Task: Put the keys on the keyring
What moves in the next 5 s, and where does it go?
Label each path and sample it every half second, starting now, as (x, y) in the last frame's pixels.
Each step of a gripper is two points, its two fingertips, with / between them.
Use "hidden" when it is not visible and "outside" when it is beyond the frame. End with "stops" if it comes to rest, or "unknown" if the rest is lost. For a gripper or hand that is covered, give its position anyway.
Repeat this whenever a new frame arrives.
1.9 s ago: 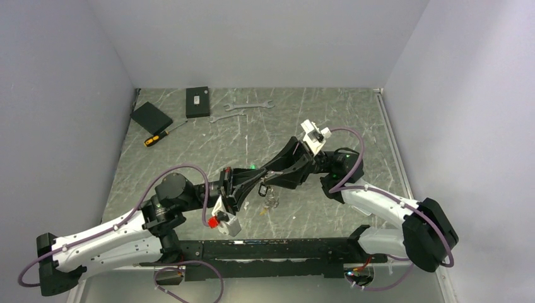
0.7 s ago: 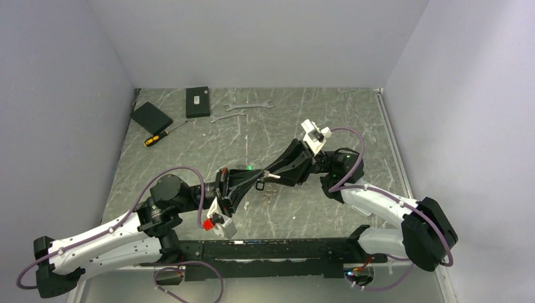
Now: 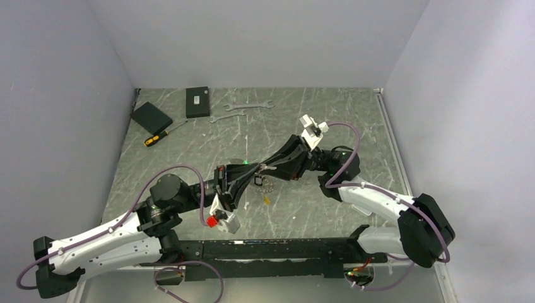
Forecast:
large metal keyring with keys: (265, 178) (262, 172) (266, 171) (276, 198) (278, 205) (278, 205) (278, 205) (278, 205) (278, 205) (278, 205) (275, 196)
key with green tag: (246, 162) (252, 158) (263, 160) hidden hidden hidden (300, 144) stops
key with yellow tag: (267, 199) hidden (278, 189) (289, 188) (292, 187) (292, 187) (292, 187) (292, 187) (292, 187) (292, 187) (294, 192)
robot's left gripper: (261, 167)/(261, 168) (256, 155)/(258, 162) (258, 161)/(260, 170) (253, 166)/(254, 174) (246, 173)/(254, 187) (239, 146)/(252, 153) (259, 165)/(265, 169) (267, 174)/(271, 177) (268, 180)/(272, 183) (270, 184)/(270, 184) (270, 170)/(270, 170)
robot's right gripper: (259, 169)/(258, 166) (258, 161)/(258, 160) (263, 153)/(264, 152) (263, 156)/(263, 155) (277, 166)/(288, 162) (288, 155)/(306, 154) (296, 142)/(312, 144) (294, 145)/(309, 148) (294, 145)/(309, 148) (293, 146)/(308, 148) (288, 141)/(302, 142)

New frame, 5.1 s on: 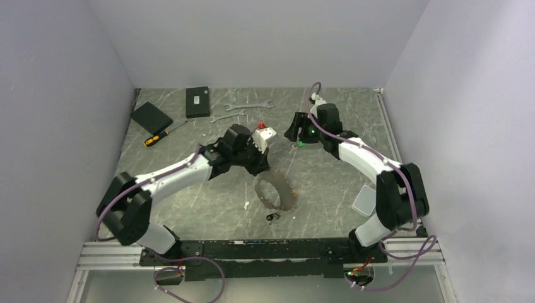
large metal keyring with keys: (274, 192) (258, 172) (259, 166) (256, 165) (260, 172) (260, 169) (259, 168) (258, 171) (264, 174) (261, 178) (261, 192)
key with yellow tag: (295, 193) hidden (260, 186) (257, 183) (263, 196) (265, 189) (260, 186) (256, 195) (268, 195) (260, 193) (258, 208)
robot's left gripper: (270, 168)/(270, 168) (260, 159)/(260, 159) (256, 150)/(256, 150) (257, 152)/(257, 152) (258, 154)/(258, 154) (258, 154)/(258, 154) (258, 156)/(258, 156) (259, 157)/(259, 157) (259, 152)/(261, 171) (249, 156)/(254, 172) (255, 172)/(256, 179)
robot's right gripper: (286, 134)/(299, 135) (280, 130)/(290, 126) (274, 153)/(276, 141) (269, 162)/(269, 152) (262, 164)/(261, 157) (263, 161)/(264, 149) (262, 158)/(263, 150) (261, 157)/(261, 155) (262, 156)/(262, 156) (267, 169)/(267, 169) (265, 176)/(265, 176)

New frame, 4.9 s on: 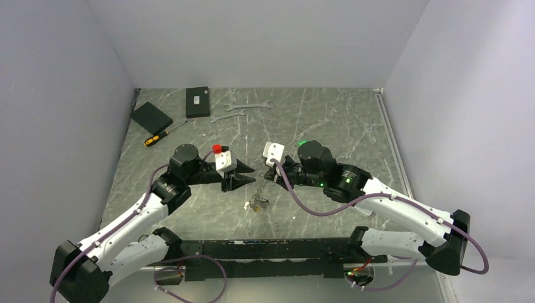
robot's left gripper: (254, 171)/(255, 179) (259, 176)/(259, 181) (261, 179)/(261, 179) (258, 177)/(258, 177) (261, 175)/(261, 175) (262, 177)/(262, 177) (264, 176)/(264, 176) (264, 175)/(264, 175) (264, 175)/(264, 175) (263, 166)/(264, 182) (251, 168)/(252, 182)
robot's right gripper: (265, 176)/(265, 176) (264, 178)/(264, 177) (263, 179)/(263, 178) (269, 176)/(274, 162) (266, 188)/(268, 176) (263, 180)/(265, 172) (264, 177)/(265, 174) stops

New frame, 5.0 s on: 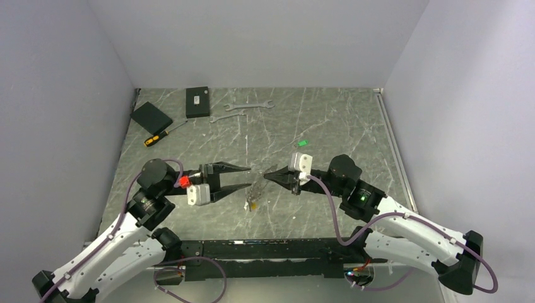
large metal keyring with keys: (257, 189) (260, 185) (257, 186) (261, 192) (259, 190) (256, 190) (261, 192) (263, 194) (261, 189) (258, 180) (254, 175)
key with yellow tag: (253, 206) (250, 193) (250, 196) (257, 213) (257, 209) (247, 201) (247, 198) (246, 196) (246, 191) (245, 186) (243, 184)
robot's left gripper: (251, 169)/(252, 182) (256, 167)/(257, 176) (252, 165)/(253, 172) (258, 167)/(259, 173) (259, 171)/(259, 178) (261, 176)/(261, 176) (260, 174)/(260, 180) (260, 179)/(260, 179) (258, 177)/(258, 177) (255, 172)/(255, 172) (252, 168)/(252, 168)
robot's right gripper: (264, 175)/(264, 175) (264, 178)/(264, 177) (263, 179)/(263, 179) (262, 181)/(262, 181) (262, 182)/(262, 181) (261, 182)/(261, 182) (262, 182)/(262, 182) (260, 186)/(260, 186) (259, 189)/(260, 176) (253, 179)/(255, 171) (250, 174)/(252, 167)

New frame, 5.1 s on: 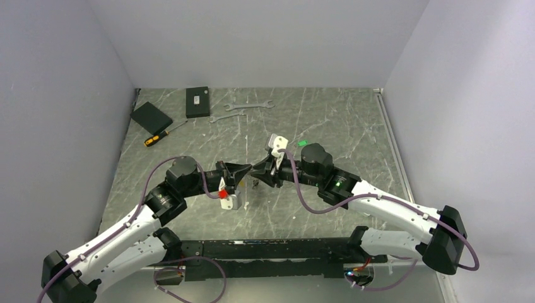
large metal keyring with keys: (252, 174) (251, 172) (250, 177) (252, 183) (256, 188) (257, 192) (255, 187) (255, 179) (259, 182) (256, 181) (253, 180)
key with yellow tag: (242, 183) (242, 181) (244, 191) (250, 198) (253, 198) (256, 198) (252, 200) (245, 203) (254, 212) (255, 209) (255, 205)
robot's left gripper: (251, 167)/(251, 167) (251, 164)/(251, 164) (250, 162)/(250, 162) (248, 163)/(249, 173) (237, 153)/(246, 160) (242, 148)/(247, 150) (243, 152)/(246, 152) (234, 162)/(237, 167) (245, 162)/(246, 168) (248, 169)/(248, 172) (249, 168)/(249, 171)
robot's right gripper: (251, 173)/(253, 167) (249, 173)/(251, 168) (250, 164)/(250, 164) (257, 175)/(257, 175) (259, 176)/(259, 175) (263, 177)/(263, 177) (252, 176)/(252, 176) (259, 158)/(259, 158) (255, 172)/(255, 172) (250, 173)/(250, 173) (250, 172)/(250, 172)

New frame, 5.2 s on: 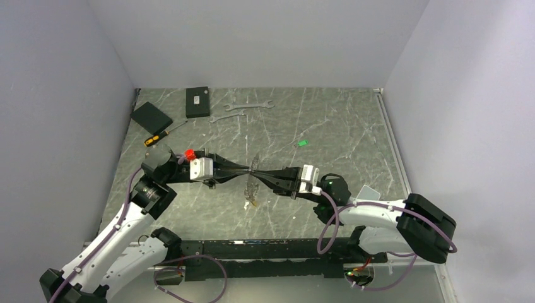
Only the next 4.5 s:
key with yellow tag: (255, 203) (251, 206) (253, 203) (256, 197) (244, 204) (241, 205) (243, 207) stops
robot's left gripper: (249, 168)/(249, 171) (249, 169)/(249, 170) (249, 170)/(249, 170) (245, 164)/(245, 164) (243, 172)/(243, 172) (242, 175)/(242, 175) (244, 178)/(244, 178) stops
robot's right gripper: (250, 172)/(250, 172) (250, 172)/(250, 172) (250, 173)/(250, 171) (248, 182)/(253, 162) (265, 127)/(282, 121) (263, 167)/(269, 157) (248, 194)/(250, 183) (247, 185)/(248, 176) stops

